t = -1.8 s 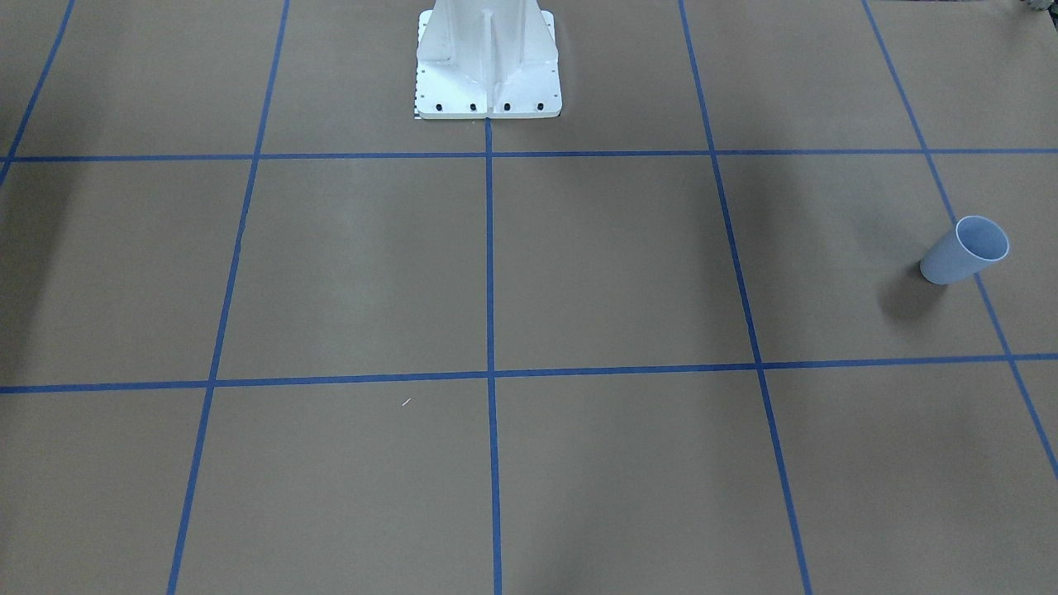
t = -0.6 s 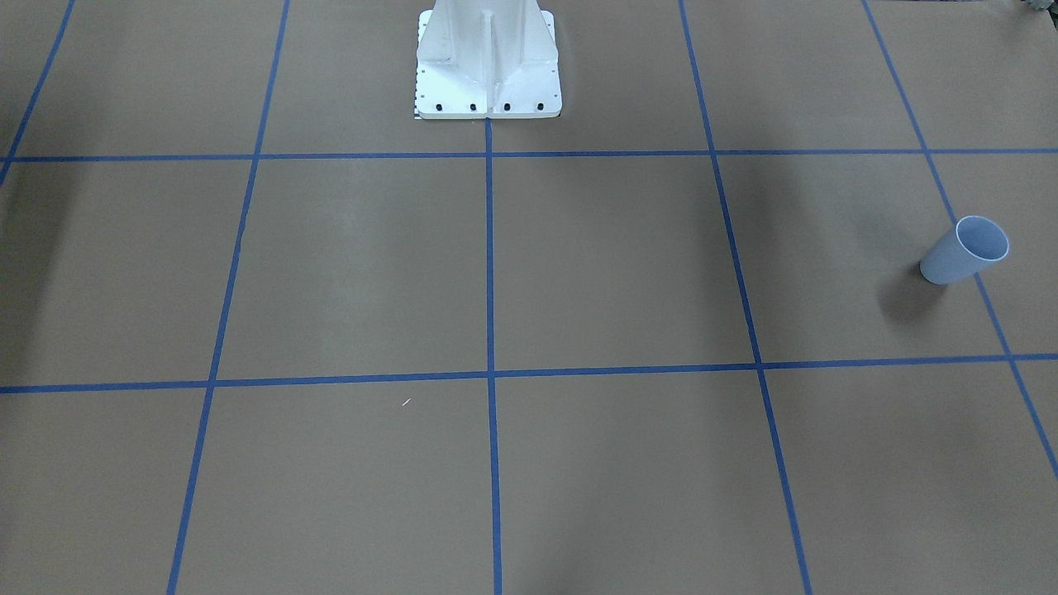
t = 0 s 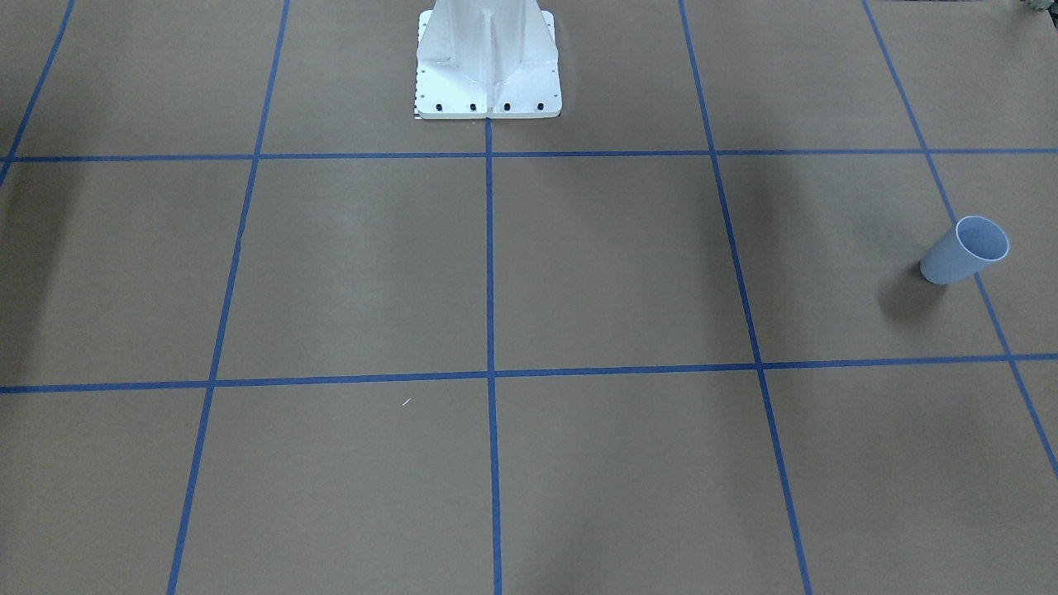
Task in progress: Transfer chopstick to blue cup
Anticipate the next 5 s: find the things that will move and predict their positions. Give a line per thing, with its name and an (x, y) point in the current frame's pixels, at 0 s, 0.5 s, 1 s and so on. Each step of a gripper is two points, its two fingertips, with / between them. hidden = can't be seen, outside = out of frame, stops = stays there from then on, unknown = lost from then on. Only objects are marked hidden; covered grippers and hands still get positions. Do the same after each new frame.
blue cup: (964, 250) (964, 250) (964, 250) (964, 250) (957, 259) (947, 273) (936, 287) (823, 305) (662, 320) (558, 318) (507, 317)
robot's left gripper: outside outside outside/(1030, 239) (1048, 242)/(991, 237) (1021, 247)/(977, 243) (991, 254)/(988, 254) (978, 277)/(975, 277) (841, 308)/(838, 308) (624, 327)/(620, 327) (552, 314)/(549, 315) (533, 314)/(530, 315)

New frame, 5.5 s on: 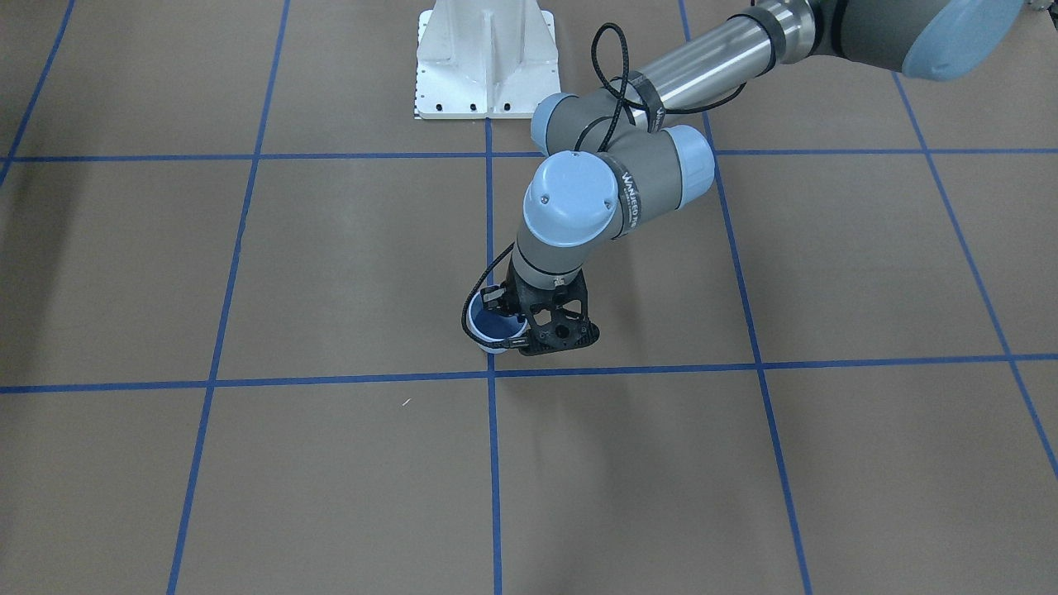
robot's left gripper: (525, 315)/(522, 315) (534, 313)/(503, 316) (569, 306)/(505, 313) (643, 292)/(579, 301) (703, 288)/(635, 296) (720, 287)/(650, 295) (723, 287)/(653, 294) (727, 283)/(657, 290) (738, 275)/(668, 282) stops

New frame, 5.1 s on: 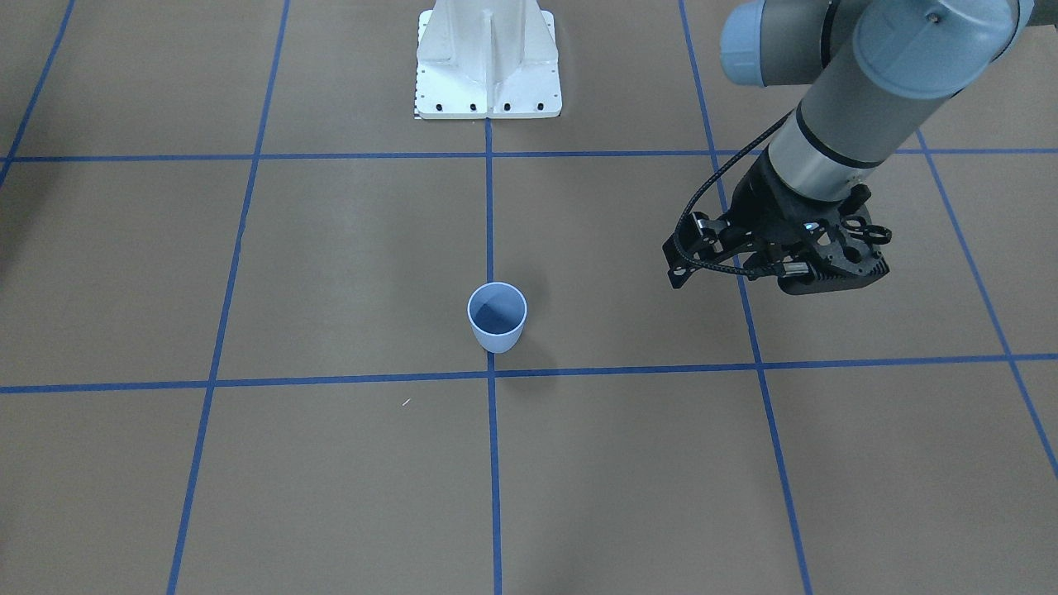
pink chopstick: hidden hidden hidden hidden hidden hidden hidden hidden hidden (154, 261) (259, 254)
robot's left gripper: (746, 275)/(677, 280) (746, 274)/(677, 280) (746, 274)/(676, 279) (746, 273)/(676, 279) (744, 273)/(674, 278) (741, 270)/(671, 275) (740, 268)/(671, 272) (748, 270)/(681, 276) (780, 276)/(712, 280) (878, 287)/(808, 287) (897, 286)/(829, 286)
robot's right gripper: outside outside outside outside outside outside outside outside outside (3, 228)/(1, 223) (303, 164)/(297, 162)

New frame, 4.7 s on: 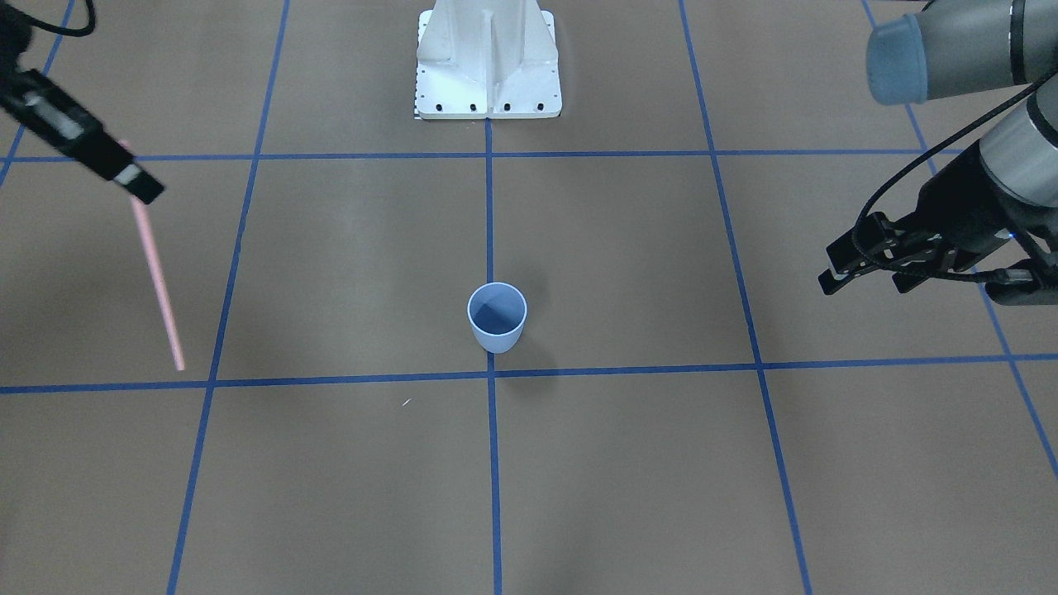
pink chopstick: (154, 261) (339, 248) (471, 240) (495, 240) (491, 246) (493, 255) (499, 264) (503, 270) stops
robot's left gripper: (893, 286)/(824, 286) (901, 288)/(833, 288) (912, 294)/(845, 294) (917, 299)/(850, 299) (922, 300)/(854, 300) (922, 299)/(855, 300) (925, 300)/(858, 301) (932, 299)/(864, 300) (965, 302)/(893, 299) (1040, 299)/(965, 289) outside
robot's right gripper: (151, 197)/(146, 193) (380, 161)/(373, 160) (480, 178)/(472, 178) (501, 184)/(494, 183) (500, 195)/(493, 193) (494, 211)/(488, 209) (499, 225)/(491, 223) (519, 222)/(468, 217) (345, 251)/(282, 252) (55, 308)/outside outside

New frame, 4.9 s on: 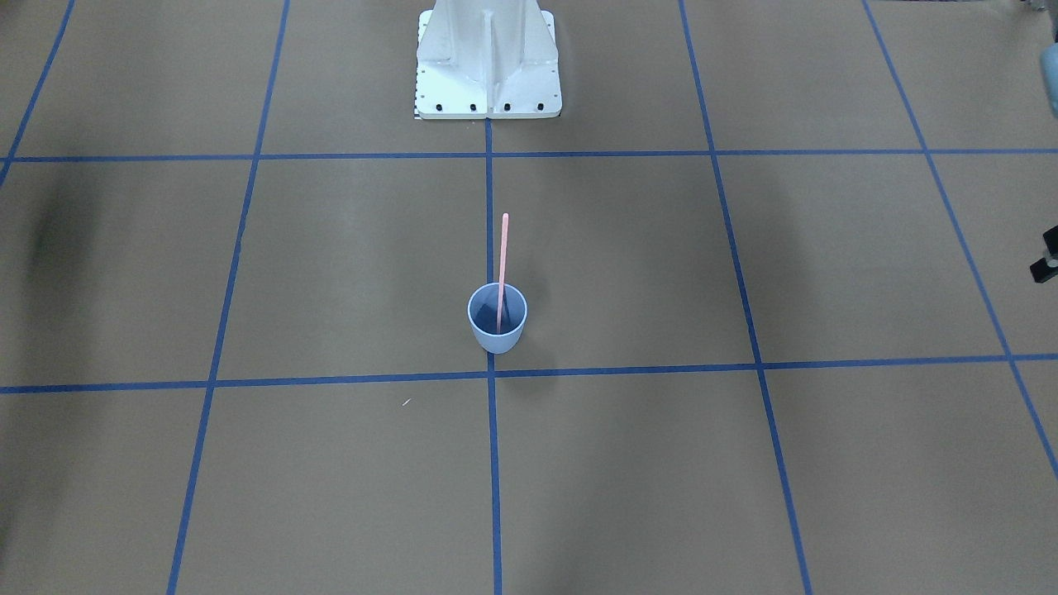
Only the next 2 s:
robot's left gripper: outside/(1056, 271) outside outside outside outside

